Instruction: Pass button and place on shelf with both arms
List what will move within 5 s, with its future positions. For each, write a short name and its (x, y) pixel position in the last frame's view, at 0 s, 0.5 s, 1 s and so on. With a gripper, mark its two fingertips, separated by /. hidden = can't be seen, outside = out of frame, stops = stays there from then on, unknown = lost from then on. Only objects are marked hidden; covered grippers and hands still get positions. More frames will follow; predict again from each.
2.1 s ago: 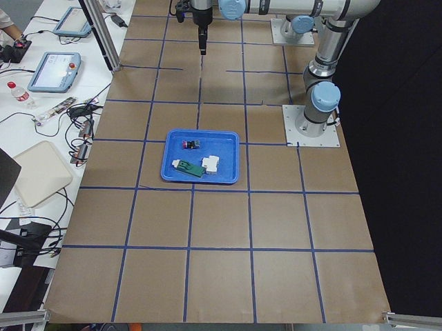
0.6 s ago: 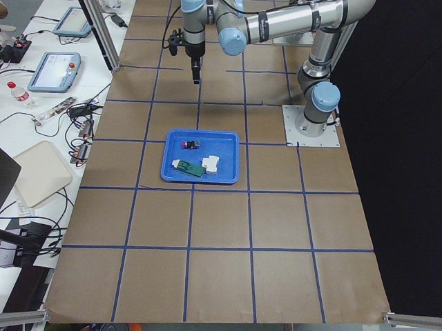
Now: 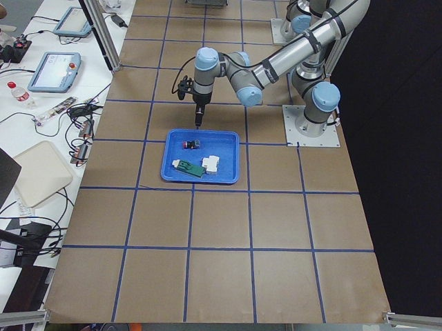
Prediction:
red and black push button: (191, 145) (191, 145) (191, 145) (190, 141) (188, 137) (186, 133) (190, 104) (197, 78) (211, 60) (219, 40) (223, 28)
black two-finger gripper: (198, 126)/(199, 121) (200, 138)/(200, 132) (202, 149)/(202, 143) (199, 148)/(200, 143) (195, 143)/(197, 139) (191, 138)/(193, 135) (191, 109)/(196, 106) (195, 83)/(202, 81) (207, 64)/(214, 63) (215, 45)/(222, 45) (219, 33)/(226, 34)

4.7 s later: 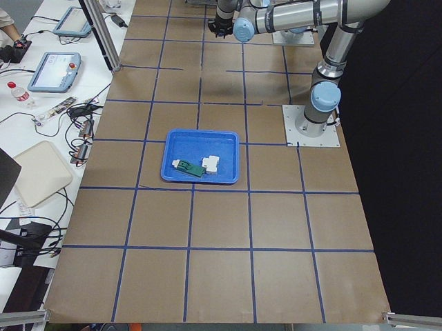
red and black push button: (221, 32) (224, 25) (226, 20) (226, 19) (226, 18) (226, 16) stops
black two-finger gripper: (217, 37)/(224, 38) (220, 30)/(228, 31) (222, 24)/(230, 26) (222, 23)/(230, 24) (221, 22)/(229, 23) (221, 21)/(229, 21) (222, 21)/(230, 21) (222, 20)/(230, 21) (222, 19)/(231, 20) (221, 18)/(232, 19) (219, 17)/(233, 18)

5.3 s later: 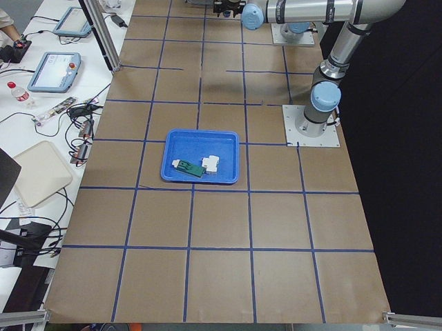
black two-finger gripper: (218, 17)/(234, 17) (213, 22)/(232, 20) (206, 33)/(226, 28) (199, 51)/(216, 43) (202, 58)/(215, 48) (204, 66)/(213, 53) stops

